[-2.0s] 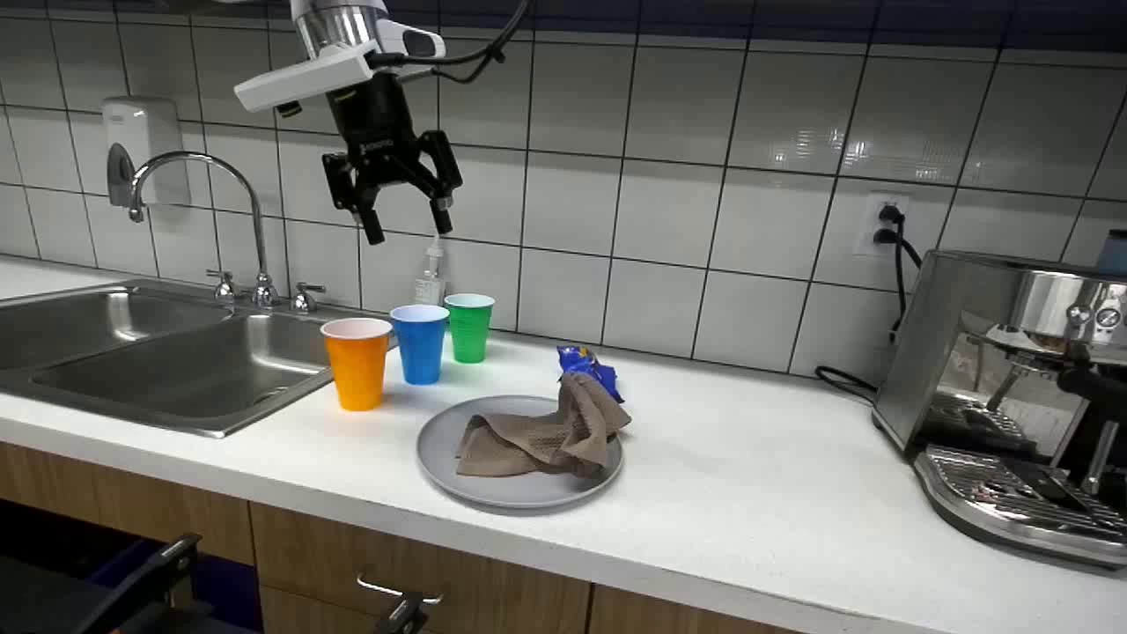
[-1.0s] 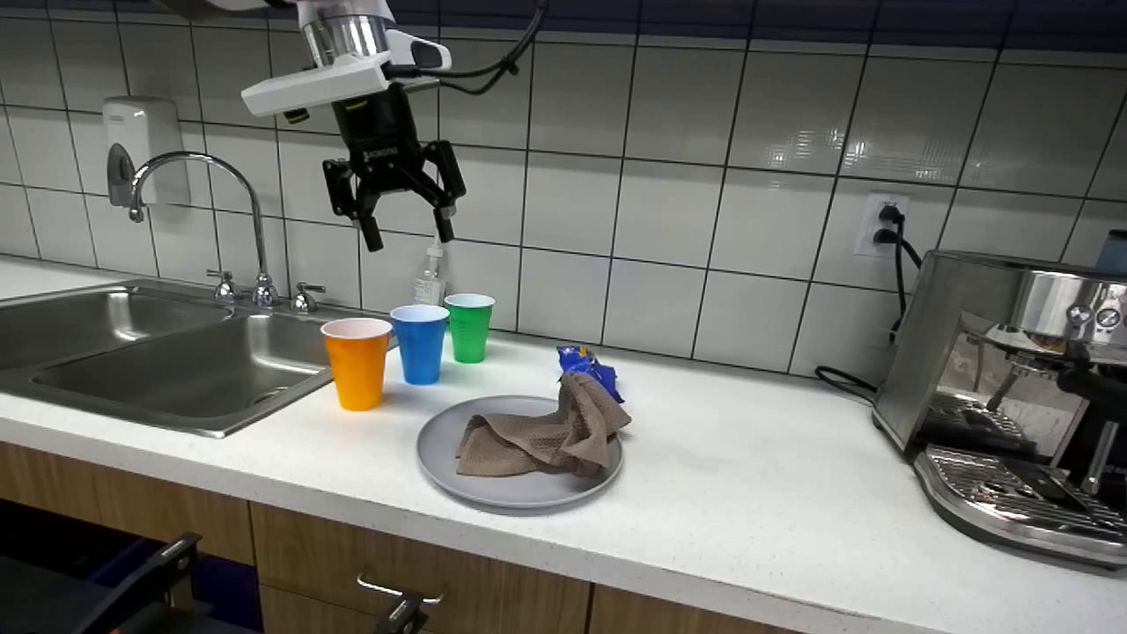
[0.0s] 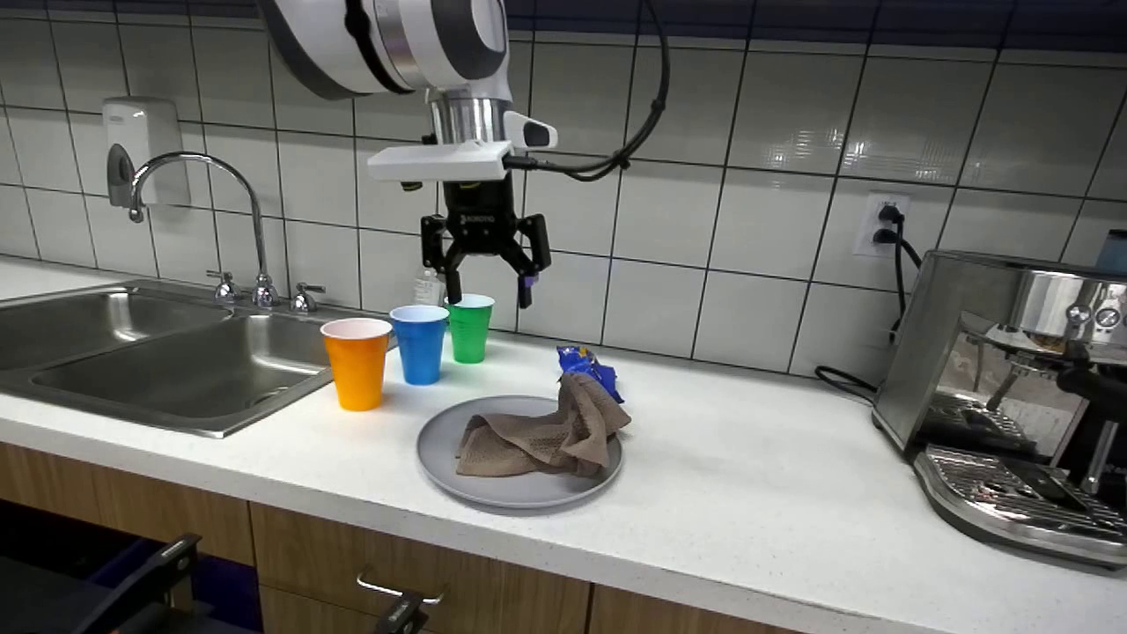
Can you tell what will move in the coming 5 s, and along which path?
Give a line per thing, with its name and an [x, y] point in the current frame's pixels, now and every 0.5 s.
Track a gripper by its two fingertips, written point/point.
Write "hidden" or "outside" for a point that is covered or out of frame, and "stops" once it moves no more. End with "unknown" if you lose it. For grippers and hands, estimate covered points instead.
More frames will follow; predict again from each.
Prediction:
brown towel: [548, 433] [548, 433] [548, 433] [548, 433] [548, 437] [548, 442] [551, 436] [555, 429] [558, 423] [564, 393] [597, 370]
gripper: [524, 305]/[457, 303] [565, 331]/[502, 328] [593, 351]/[529, 350] [601, 390]/[538, 388] [600, 426]/[536, 424] [592, 436]/[529, 436] [581, 439]/[541, 439] [568, 438]/[560, 438] [570, 406]/[565, 406] [575, 362]/[570, 362] [608, 343]/[603, 343]

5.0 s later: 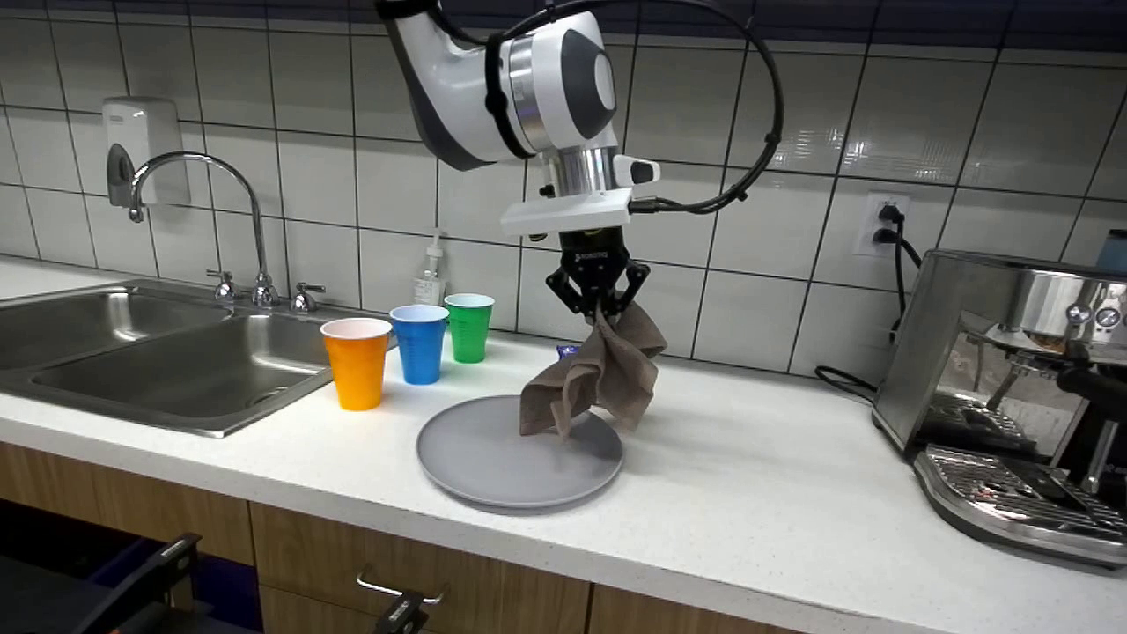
brown towel: [597, 370] [660, 362] [734, 363] [746, 391] [729, 424] [726, 460] [726, 490] [743, 504] stops
gripper: [608, 343]/[603, 343] [666, 331]/[661, 331] [740, 332]/[734, 332] [757, 358]/[751, 358] [736, 396]/[730, 395] [743, 439]/[737, 437] [763, 451]/[735, 444] [782, 404]/[716, 391] [740, 357]/[672, 351] [664, 327]/[602, 322] [584, 319]/[525, 313]

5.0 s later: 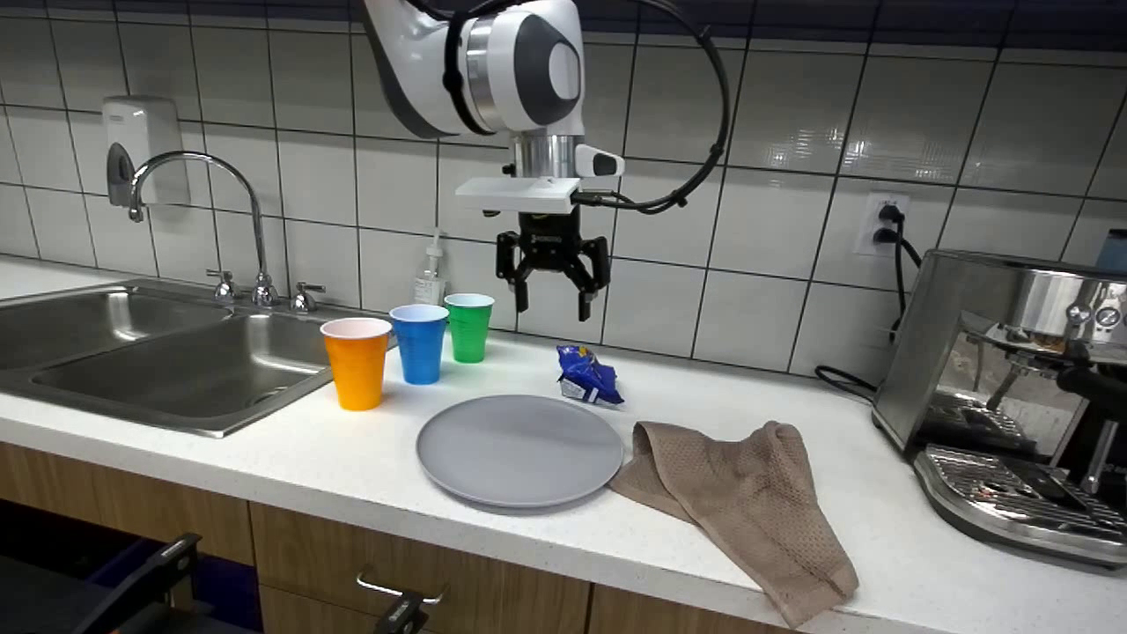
orange cup: [357, 363] [357, 363] [357, 363] [357, 363] [357, 363] [357, 363] [357, 363] [357, 363] [355, 362] [344, 361] [330, 355]
gripper: [584, 319]/[525, 313] [504, 317]/[445, 307] [461, 308]/[398, 297] [454, 307]/[391, 297] [442, 314]/[379, 304] [409, 326]/[345, 316] [407, 331]/[345, 321] [408, 340]/[346, 332] [393, 347]/[354, 342] [372, 348]/[368, 347] [358, 347]/[355, 347]

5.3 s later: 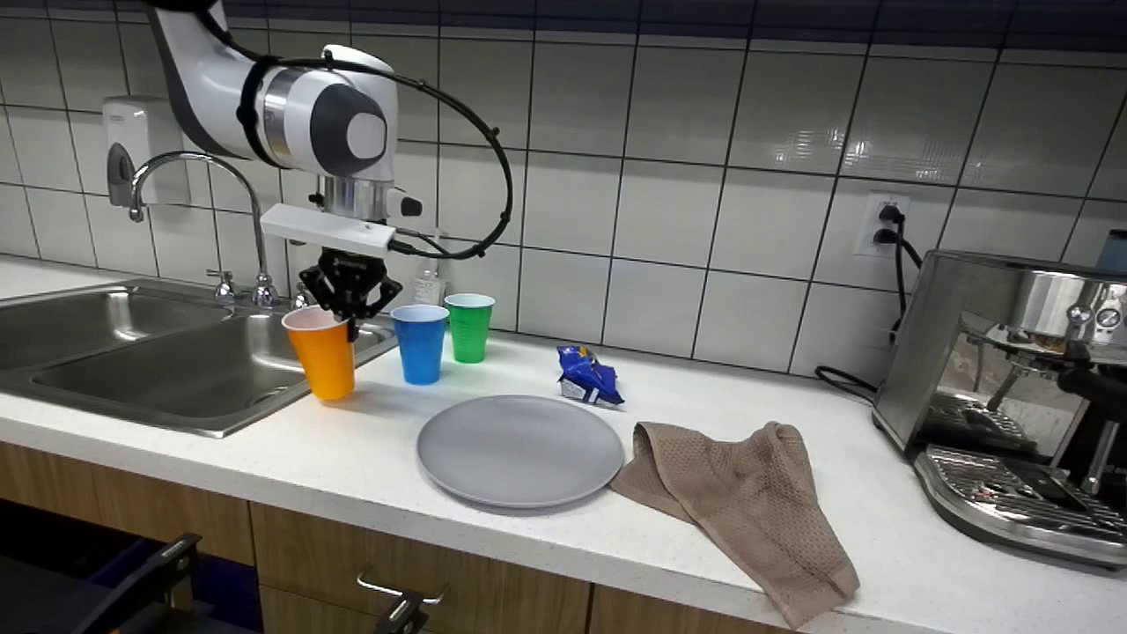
orange cup: [322, 350] [322, 334] [348, 338] [376, 343] [403, 349] [423, 366] [438, 385] [446, 400] [453, 408] [457, 417] [463, 422]
gripper: [352, 339]/[349, 339] [353, 323]/[351, 323] [355, 322]/[352, 321] [390, 323]/[386, 322] [435, 337]/[432, 337] [459, 352]/[455, 351] [471, 373]/[468, 372] [478, 387]/[475, 386] [486, 397]/[483, 396] [491, 402]/[484, 400] [501, 410]/[469, 400]

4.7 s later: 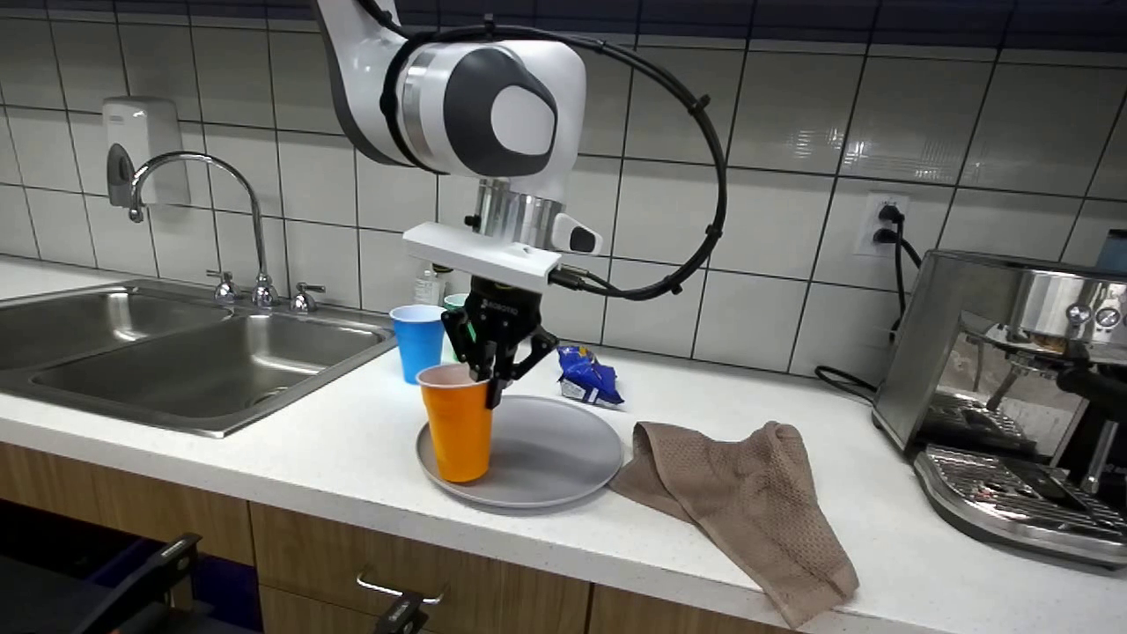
gripper: [491, 406]/[482, 404] [508, 408]/[458, 393] [530, 383]/[459, 363] [540, 336]/[469, 318] [512, 309]/[442, 295] [476, 318]/[411, 307] [465, 326]/[406, 315] [469, 318]/[414, 307] stops

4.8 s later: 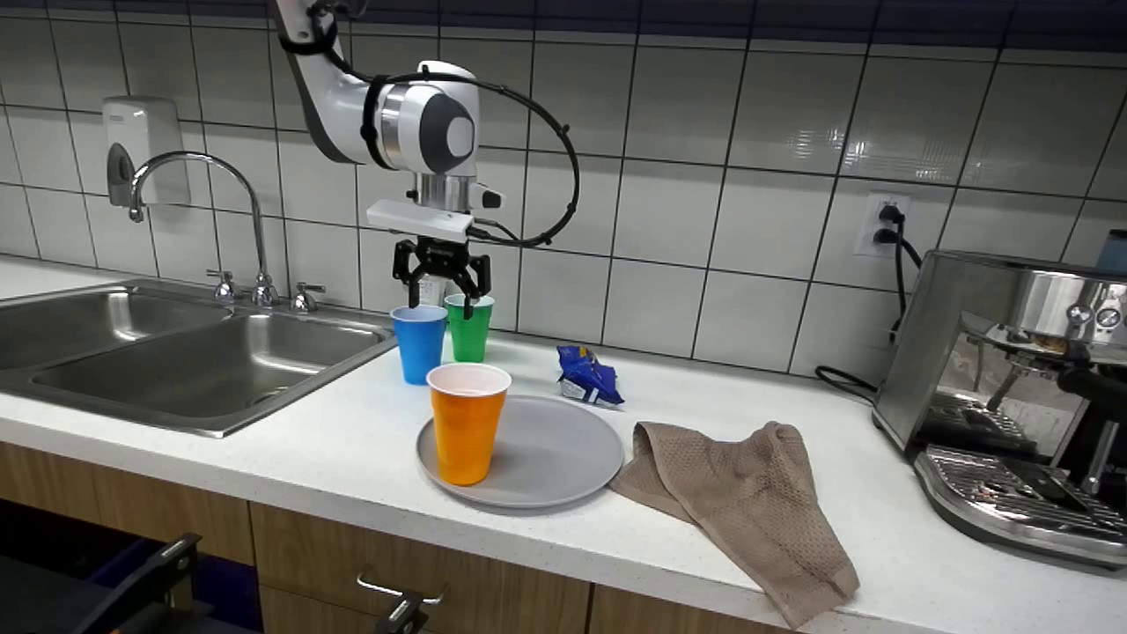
blue cup: [419, 343] [419, 343] [419, 343] [419, 344] [418, 344] [417, 345] [419, 344] [432, 338] [452, 324] [475, 325] [498, 328]
gripper: [467, 317]/[416, 308] [467, 318]/[416, 309] [465, 324]/[414, 314] [461, 334]/[413, 325] [449, 338]/[430, 335] [441, 337]/[439, 336] [441, 336]/[439, 335] [454, 328]/[451, 328] [474, 313]/[472, 312] [497, 315]/[495, 315] [524, 317]/[521, 316]

